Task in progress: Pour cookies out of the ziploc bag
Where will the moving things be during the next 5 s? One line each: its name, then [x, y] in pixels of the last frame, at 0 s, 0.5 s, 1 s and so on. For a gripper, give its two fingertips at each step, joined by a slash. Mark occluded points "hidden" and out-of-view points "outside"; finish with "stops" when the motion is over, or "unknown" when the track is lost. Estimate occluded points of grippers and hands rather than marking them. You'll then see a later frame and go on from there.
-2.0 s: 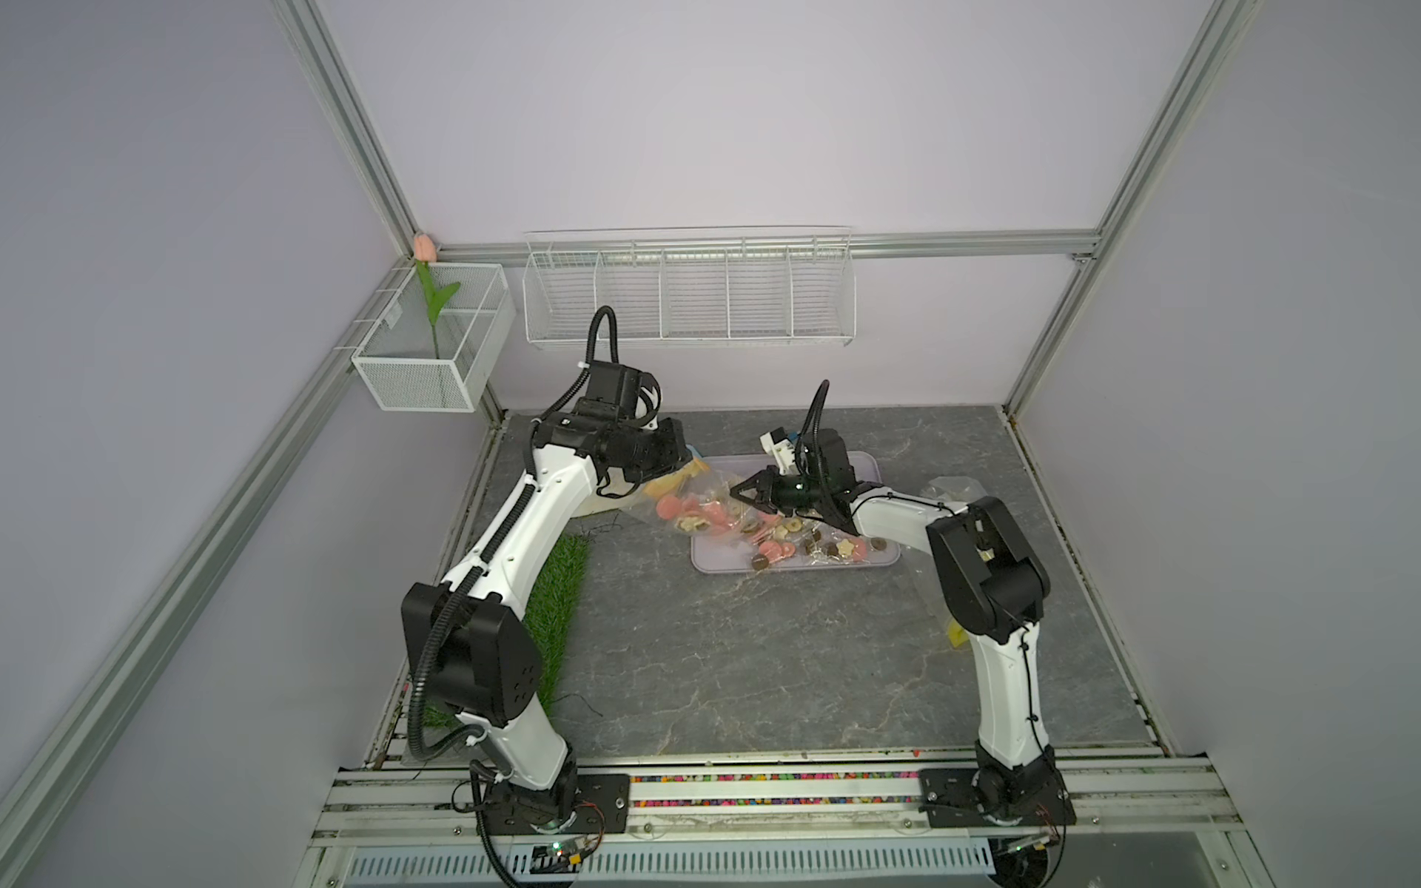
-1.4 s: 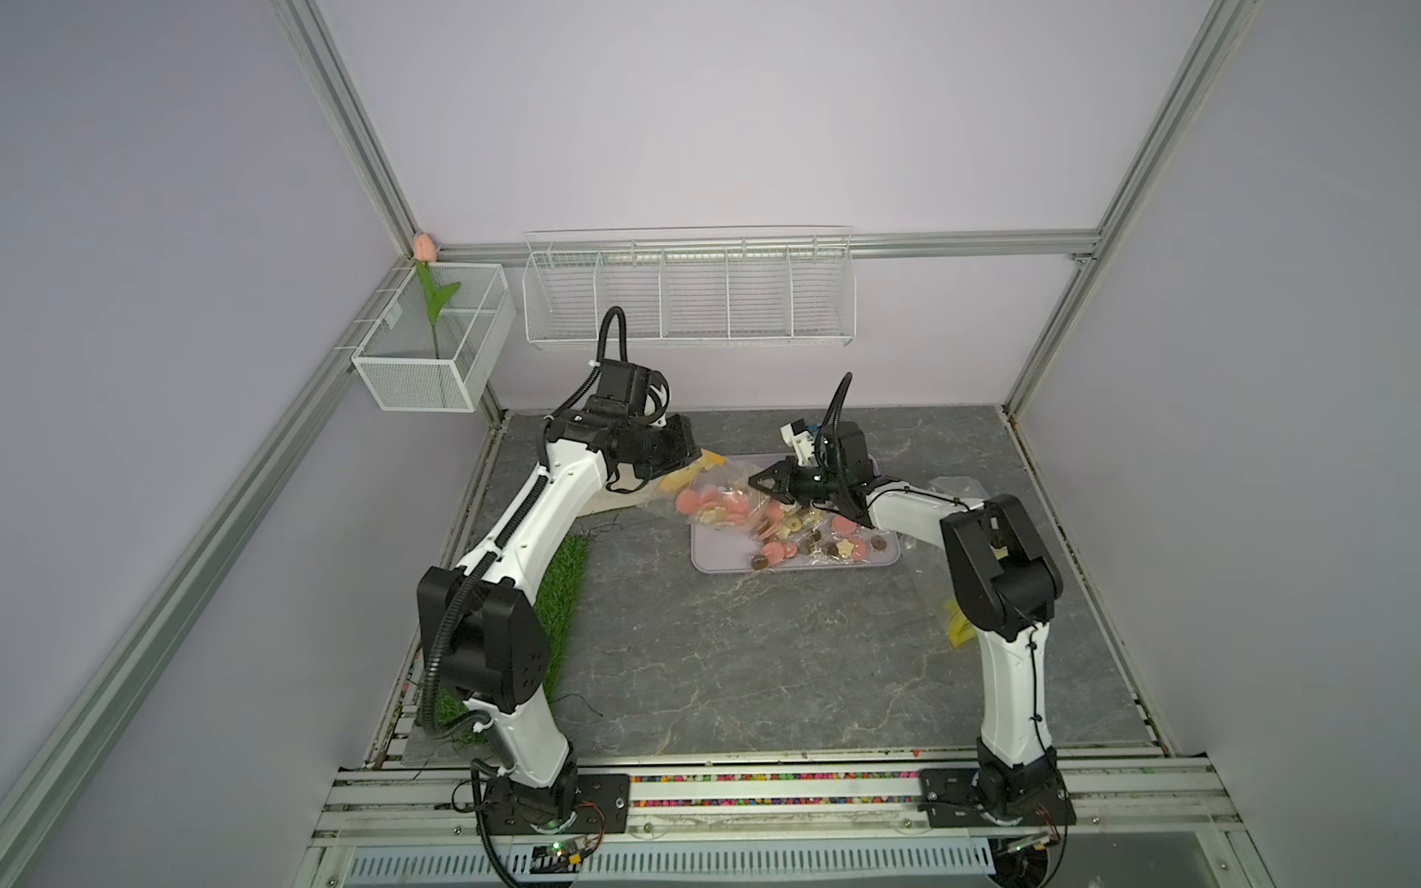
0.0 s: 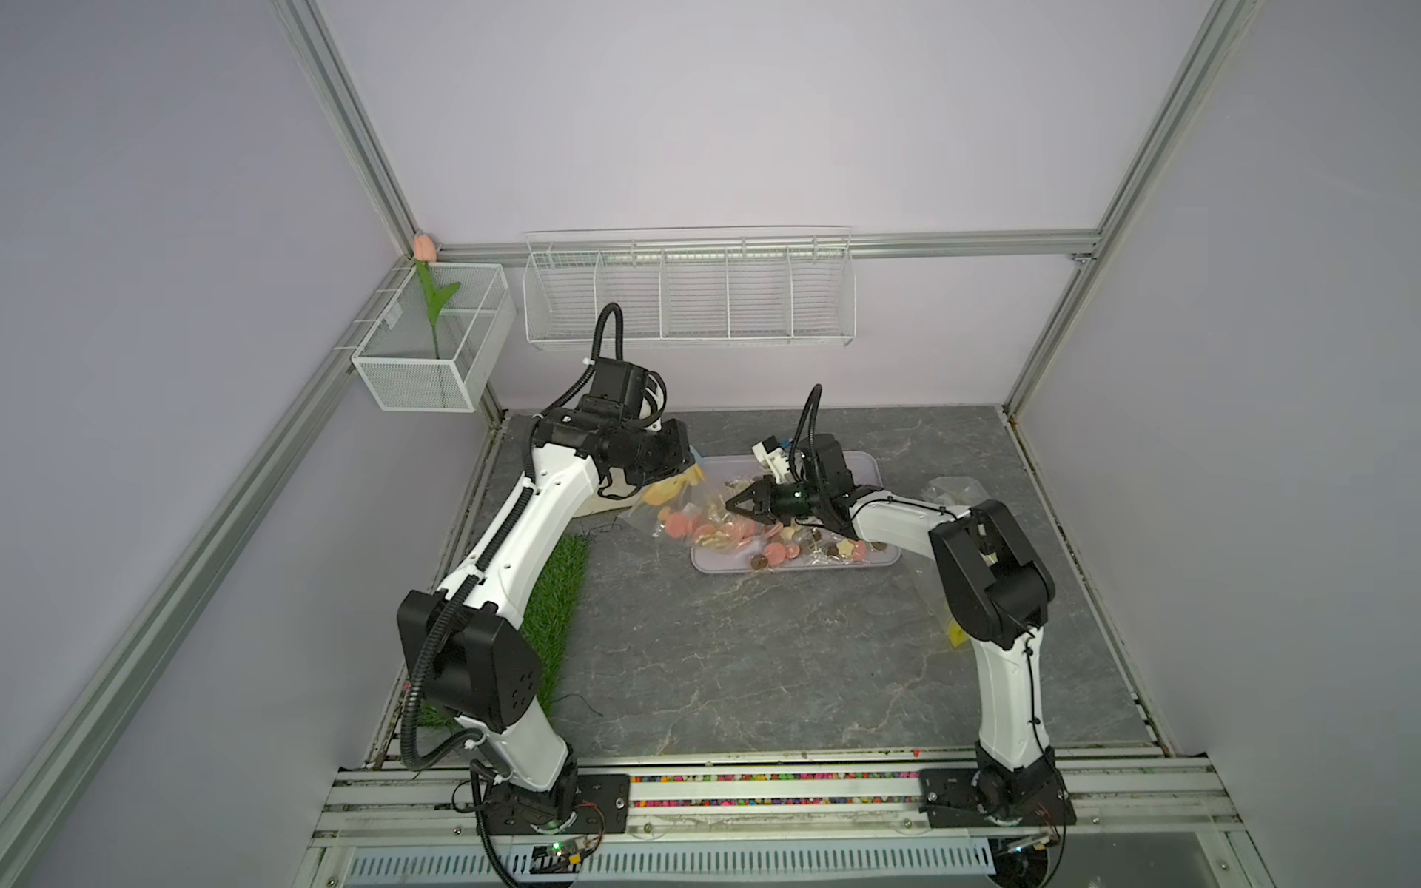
clear ziploc bag with yellow duck print: [690, 506] [704, 495] [704, 495] [690, 503] [678, 504] [671, 504] [671, 503] [672, 499] [668, 496] [659, 499] [651, 502]
robot's left gripper: [691, 461]/[693, 460] [693, 456]/[695, 455] [683, 459]/[685, 458] [658, 478]/[660, 477] [643, 482]/[646, 481] [633, 483]/[635, 482] [636, 479]/[637, 478] [634, 476]/[636, 475] [629, 477]/[631, 476] [618, 484]/[620, 483] [606, 493]/[608, 492]
robot's right gripper: [725, 503]/[726, 503] [741, 483]/[741, 484] [741, 481]/[742, 481] [728, 484]/[729, 484] [717, 489]/[717, 489] [708, 490]/[709, 490] [712, 483]/[712, 483] [712, 475]/[712, 475] [709, 469]/[710, 469] [697, 474]/[698, 474] [688, 482]/[689, 482]

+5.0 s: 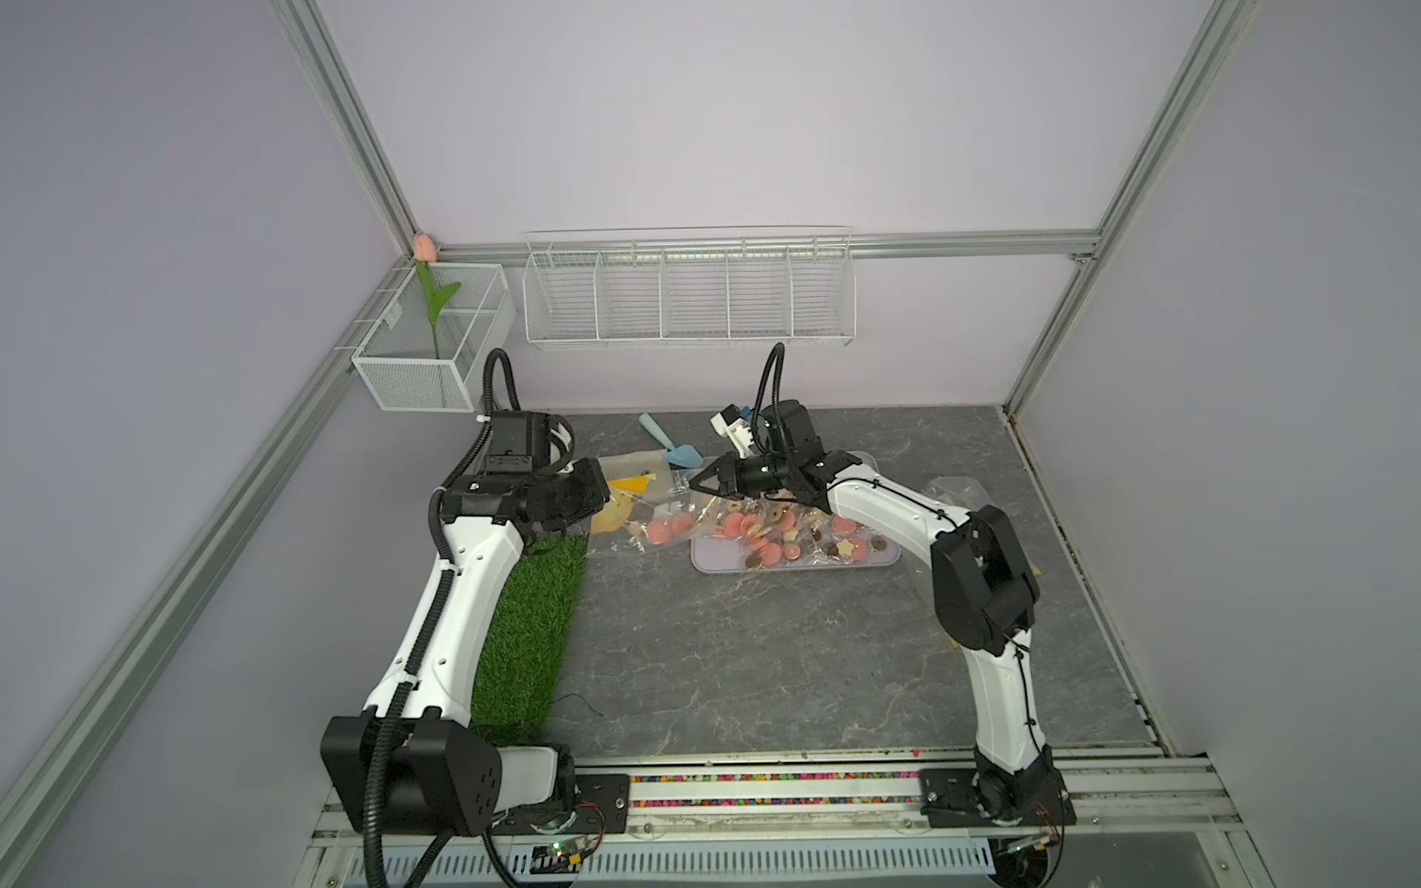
clear ziploc bag with yellow duck print: [651, 502] [657, 499] [688, 483] [697, 478] [705, 473] [712, 475] [715, 465] [713, 468] [714, 475] [718, 492] [730, 565]
pink and brown cookies: [688, 526] [690, 519] [724, 505] [726, 508] [730, 517] [735, 521] [737, 524] [738, 526] [741, 526] stops
robot's left gripper: [606, 493]/[608, 492] [617, 480]/[619, 478] [652, 461]/[654, 460] [668, 440]/[669, 439] [687, 433]/[688, 432] [715, 431]/[717, 431] [729, 416]/[731, 416] [743, 417]/[745, 416] [734, 416]/[736, 415] [700, 434]/[703, 433] [684, 518]/[686, 517]
robot's right gripper: [689, 481]/[689, 482] [699, 474]/[700, 474] [733, 453]/[734, 453] [731, 456]/[731, 457] [737, 458]/[737, 459] [744, 469]/[745, 470] [748, 459]/[748, 459] [745, 466]/[745, 467] [747, 468]/[747, 469] [758, 478]/[758, 478] [775, 551]/[776, 551]

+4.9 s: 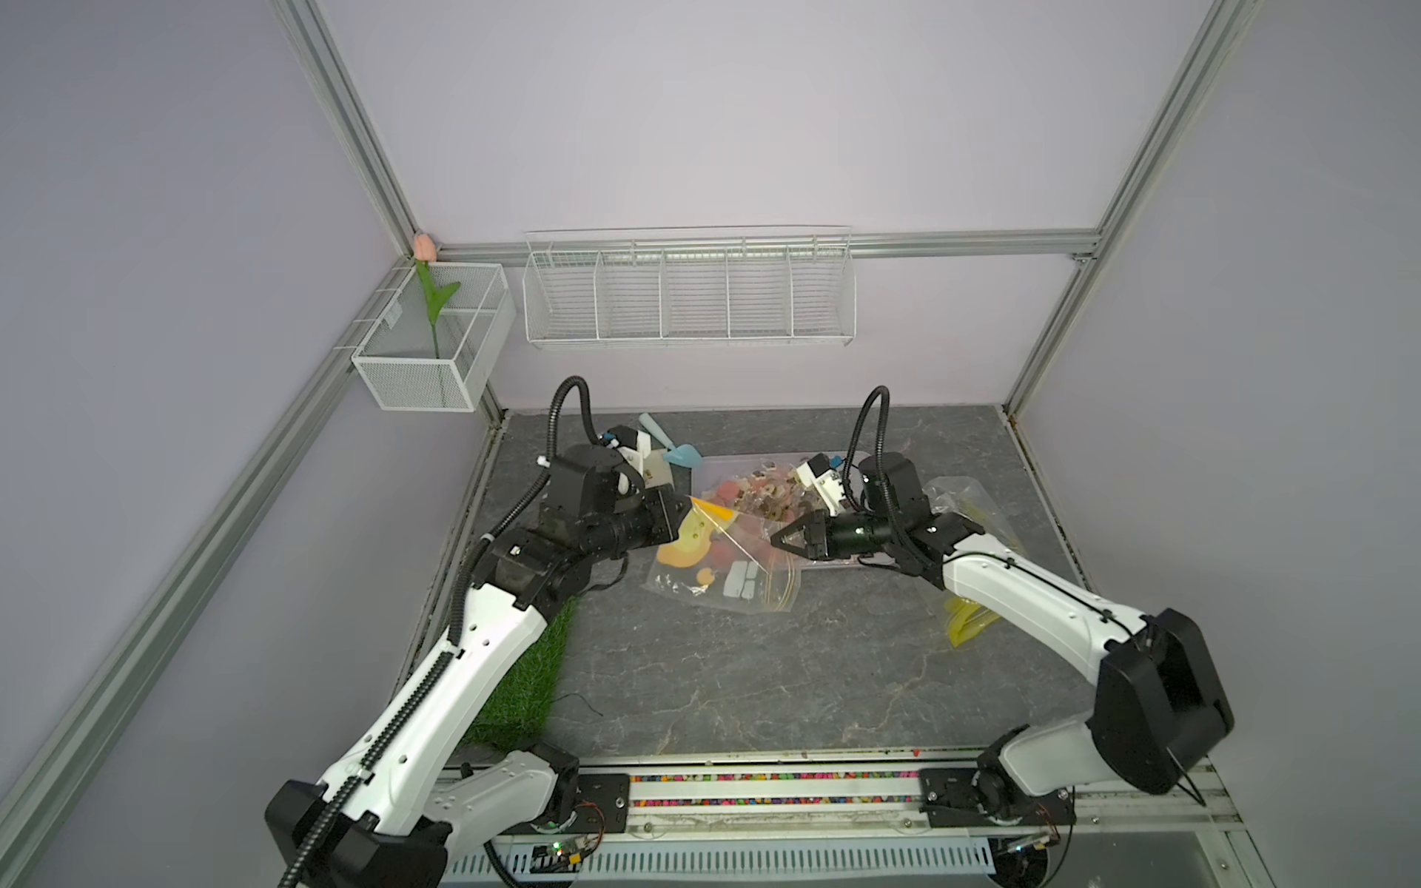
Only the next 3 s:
clear ziploc bag with yellow duck print: [724, 555] [766, 633] stops
robot's left gripper: [686, 504]/[688, 504] [644, 544]/[695, 533] [603, 520]/[662, 507] [554, 505]/[615, 498] [549, 536]/[604, 531] [540, 529]/[595, 521] [537, 528]/[593, 518]
robot's right gripper: [772, 542]/[772, 542] [798, 607]/[800, 607] [810, 593]/[849, 590] [895, 531]/[946, 533] [943, 537]/[997, 543] stops

